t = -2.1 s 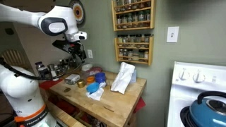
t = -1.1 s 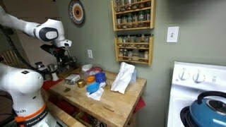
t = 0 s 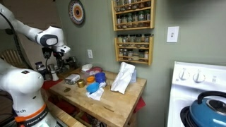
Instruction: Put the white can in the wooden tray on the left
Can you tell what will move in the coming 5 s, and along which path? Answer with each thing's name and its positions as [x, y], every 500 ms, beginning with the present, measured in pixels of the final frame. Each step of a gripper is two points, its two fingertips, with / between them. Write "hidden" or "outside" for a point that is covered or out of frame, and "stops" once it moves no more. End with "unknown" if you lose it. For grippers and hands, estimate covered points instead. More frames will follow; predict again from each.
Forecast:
gripper: [61, 70]/[59, 65] [62, 74]/[63, 68] [62, 73]/[64, 67] [64, 75]/[68, 69] [64, 76]/[70, 71] [63, 79]/[69, 73] [68, 82]/[74, 76] [68, 82]/[75, 76] [71, 80]/[77, 73] [75, 77]/[80, 70] [77, 76]/[82, 70]

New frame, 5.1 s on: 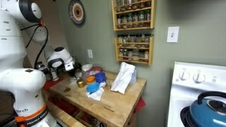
gripper: [76, 77]/[81, 71] [74, 83]/[80, 77] [72, 83]/[80, 78] [72, 79]/[79, 76] [74, 79]/[82, 76] [73, 79]/[81, 76] [75, 80]/[82, 78] [75, 80]/[80, 78] [77, 80]/[82, 78] [75, 77]/[80, 75] [70, 75]/[76, 73]

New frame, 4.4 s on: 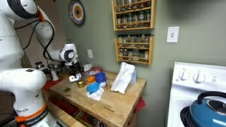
white and silver tin can: [75, 77] [74, 77] [72, 78] [71, 78] stops
gripper: [76, 78]/[81, 76] [71, 75]/[76, 73] [69, 74]/[75, 73] [71, 74]/[76, 72] [70, 73]/[76, 72] [69, 73]/[76, 71] [69, 69]/[77, 67] [73, 66]/[78, 64] [74, 67]/[77, 64] [74, 68]/[74, 66] [72, 72]/[70, 70]

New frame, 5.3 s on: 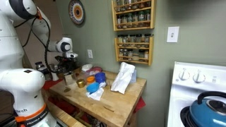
white and silver tin can: [70, 78] [70, 78] [70, 78] [66, 70] [63, 66] [65, 67] [66, 68] stops
gripper: [70, 74]/[68, 72] [70, 76]/[68, 74] [70, 76]/[68, 74] [66, 68]/[63, 66] [64, 64]/[60, 63] [67, 65]/[63, 64] [68, 66]/[65, 66] [69, 66]/[65, 65] [69, 60]/[64, 59] [71, 54]/[65, 54] [70, 54]/[64, 53]

